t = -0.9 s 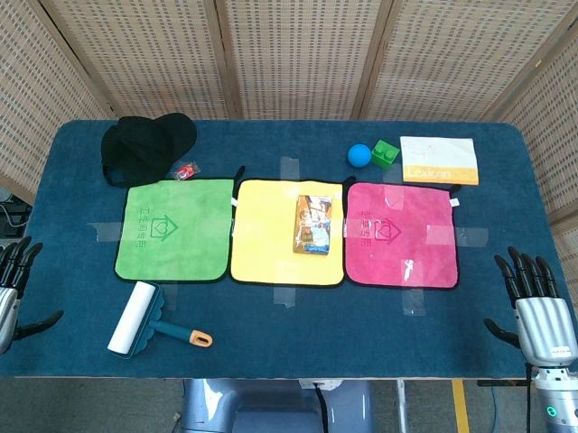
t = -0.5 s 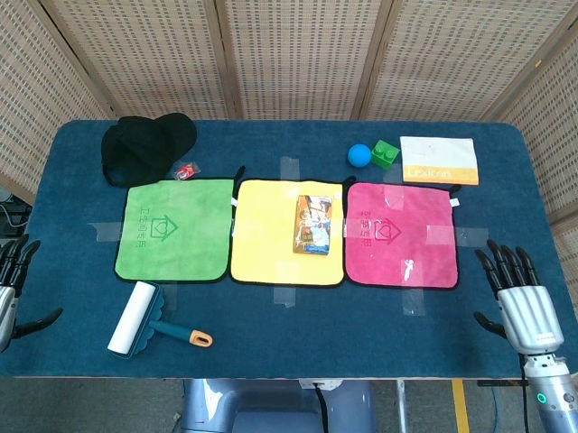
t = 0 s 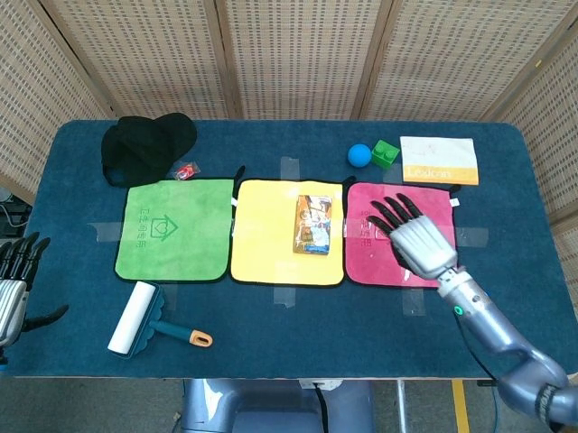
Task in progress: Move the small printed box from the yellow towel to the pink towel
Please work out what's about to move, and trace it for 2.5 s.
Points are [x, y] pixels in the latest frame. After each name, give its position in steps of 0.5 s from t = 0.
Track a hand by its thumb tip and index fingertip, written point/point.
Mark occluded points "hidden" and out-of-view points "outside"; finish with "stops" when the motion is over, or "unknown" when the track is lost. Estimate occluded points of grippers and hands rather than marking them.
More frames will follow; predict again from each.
small printed box: [312, 225] [312, 225] [312, 225] [328, 223] [383, 237] [393, 239]
right robot hand: [401, 263]/[368, 217] [297, 250]/[271, 224] [293, 252]/[270, 231] [312, 245]/[300, 227] [365, 253]/[354, 228] [406, 262]/[395, 211]

